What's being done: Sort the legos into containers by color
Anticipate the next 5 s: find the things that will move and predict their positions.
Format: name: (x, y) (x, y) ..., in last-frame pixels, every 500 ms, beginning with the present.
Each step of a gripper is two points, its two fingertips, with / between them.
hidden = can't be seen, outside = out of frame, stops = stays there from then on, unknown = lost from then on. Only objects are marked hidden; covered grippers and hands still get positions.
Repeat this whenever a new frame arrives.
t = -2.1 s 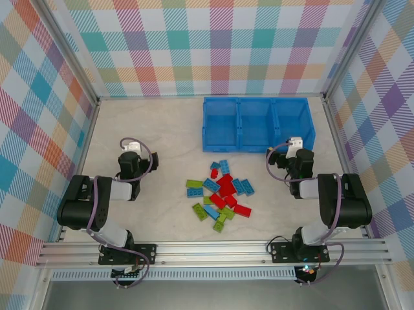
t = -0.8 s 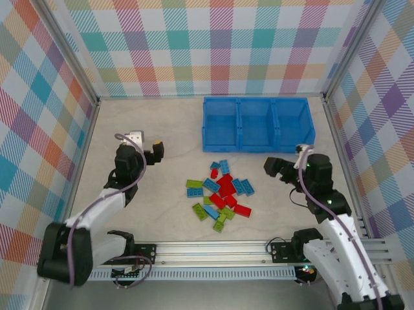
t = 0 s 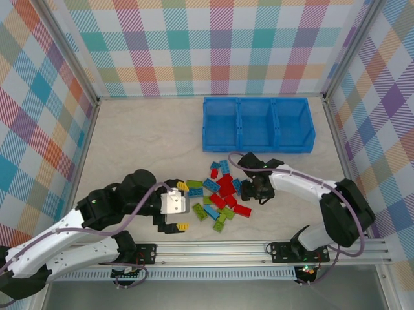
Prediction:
blue rectangular brick: (247, 187) (246, 187) (247, 178) hidden hidden hidden (281, 136) stops
blue rectangular brick: (237, 187) (237, 185) (237, 184) (237, 184) (237, 184) (237, 184) (237, 184) (237, 183) (239, 176) (250, 163) hidden
robot's left gripper: (189, 192)/(189, 223) (190, 201)/(187, 230) (191, 200)/(188, 230) (188, 187)/(192, 217) (182, 179)/(191, 208) (183, 180)/(192, 209) (188, 184)/(193, 212) (187, 183)/(193, 212) (189, 186)/(194, 215) (190, 186)/(194, 216) (179, 174)/(192, 199)
robot's right gripper: (247, 196)/(262, 195) (246, 195)/(253, 194) (247, 185)/(254, 184) (287, 134)/(294, 137) (286, 129)/(297, 134) (260, 149)/(273, 152) (241, 185)/(247, 186) (239, 183)/(243, 184) (244, 181)/(244, 181) (265, 154)/(265, 154) (289, 129)/(293, 131)

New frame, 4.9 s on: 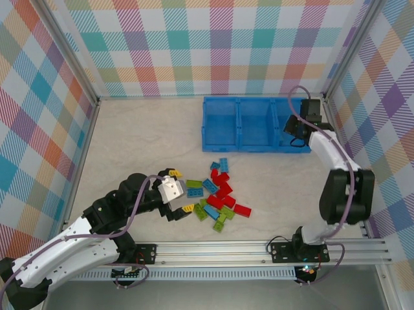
green rectangular brick: (194, 184) (194, 184) (194, 184) (194, 185) (192, 187) (190, 189) (186, 189) (182, 188) (179, 188) hidden hidden
robot's left gripper: (182, 177)/(193, 203) (171, 159)/(192, 173) (178, 174)/(199, 168) (179, 181)/(195, 175) (179, 187)/(190, 182) (179, 184)/(194, 182) (179, 186)/(187, 185) (168, 187)/(184, 183) (170, 182)/(187, 184) (176, 184)/(184, 186) (202, 152)/(208, 153)
robot's right gripper: (292, 126)/(294, 127) (282, 125)/(290, 129) (237, 184)/(250, 183) (238, 192)/(252, 191) (237, 191)/(253, 191) (235, 190)/(250, 190) (234, 189)/(250, 190) (233, 190)/(250, 191) (231, 189)/(249, 189) (231, 191)/(249, 191) (231, 186)/(250, 185)

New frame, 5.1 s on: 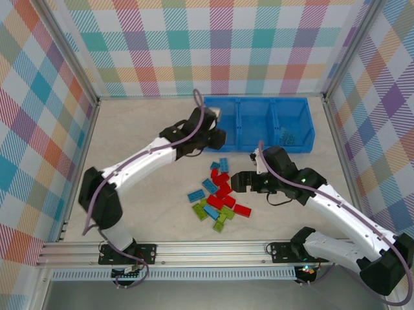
red square brick: (226, 189) (226, 189) (226, 189) (226, 189) (227, 188) (234, 187) hidden hidden (246, 118) stops
robot's left gripper: (214, 136)/(221, 137) (216, 119)/(229, 120) (195, 128)/(209, 134) (174, 169)/(186, 188) (180, 176)/(190, 198) (180, 175)/(191, 197) (176, 172)/(189, 196) (175, 172)/(189, 195) (180, 174)/(192, 198) (179, 174)/(191, 198) (186, 184)/(192, 210)
robot's right gripper: (232, 183)/(251, 183) (236, 181)/(255, 181) (230, 183)/(249, 183) (225, 188)/(235, 187) (224, 185)/(228, 184) (237, 176)/(240, 175) (259, 124)/(264, 125) (254, 132)/(264, 133) (236, 204)/(251, 200) (237, 216)/(253, 208) (240, 214)/(247, 211)

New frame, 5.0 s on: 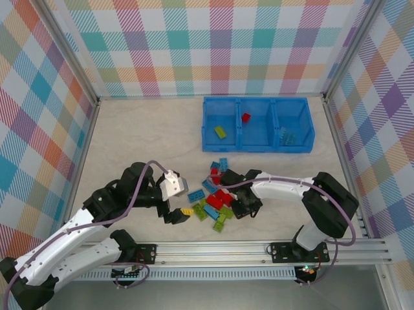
red rectangular brick: hidden (247, 152) hidden hidden (254, 136) stops
blue rectangular brick: (210, 186) (208, 185) (208, 185) (208, 185) (209, 184) (212, 175) (215, 167) hidden hidden hidden (293, 132)
robot's left gripper: (186, 183)/(192, 210) (187, 187)/(191, 215) (182, 179)/(191, 205) (176, 162)/(197, 175) (175, 176)/(197, 168) (150, 163)/(176, 164) (152, 166)/(176, 176) (193, 179)/(209, 194) (190, 178)/(210, 184) (182, 175)/(205, 175) (193, 178)/(212, 177)
robot's right gripper: (240, 214)/(247, 211) (244, 161)/(251, 160) (250, 135)/(260, 136) (239, 141)/(252, 141) (224, 189)/(239, 185) (204, 190)/(216, 183) (207, 185)/(213, 181) (269, 132)/(275, 133) (287, 125)/(295, 129) (274, 125)/(286, 130) (234, 174)/(248, 173)

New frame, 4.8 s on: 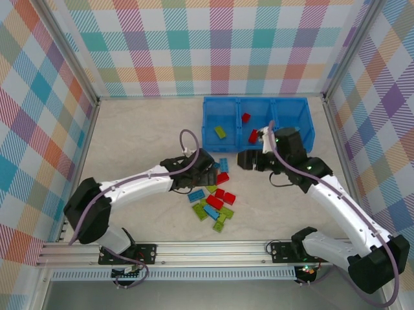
green rectangular brick: (210, 185) (210, 185) (195, 182) hidden hidden hidden hidden (224, 139) stops
robot's left gripper: (188, 177)/(211, 176) (196, 182)/(210, 182) (180, 180)/(191, 179) (177, 183)/(193, 180) (190, 174)/(195, 173) (220, 126)/(224, 126) (218, 125)/(229, 125) (185, 139)/(198, 143) (160, 167)/(174, 181) (170, 174)/(181, 192) (177, 178)/(186, 205)
robot's right gripper: (238, 157)/(251, 157) (234, 179)/(249, 180) (234, 180)/(250, 182) (231, 183)/(248, 184) (227, 188)/(246, 188) (231, 180)/(250, 179) (233, 182)/(252, 182) (225, 175)/(244, 175) (219, 169)/(230, 168) (222, 170)/(228, 169) (233, 162)/(239, 162)

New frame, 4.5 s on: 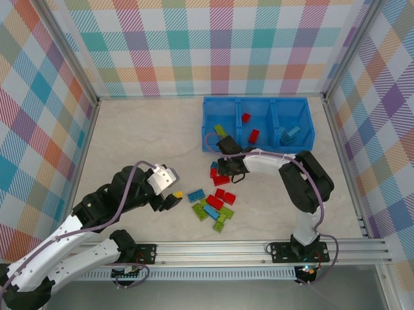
small red brick: (213, 173) (213, 173) (213, 173) (213, 173) (213, 173) (213, 173) hidden hidden hidden hidden (249, 141)
robot's left gripper: (170, 174)/(181, 191) (177, 178)/(186, 205) (176, 175)/(187, 201) (173, 172)/(186, 197) (167, 162)/(189, 174) (193, 173)/(212, 172) (206, 173)/(217, 172) (209, 172)/(213, 171) (245, 130)/(250, 131) (256, 125)/(267, 127) (207, 130)/(219, 134)
robot's right gripper: (222, 170)/(228, 169) (233, 163)/(239, 162) (283, 131)/(288, 134) (284, 118)/(295, 126) (250, 147)/(262, 149) (241, 190)/(254, 191) (240, 189)/(255, 190) (241, 189)/(255, 191) (255, 171)/(271, 174) (259, 171)/(276, 175) (242, 169)/(258, 172)

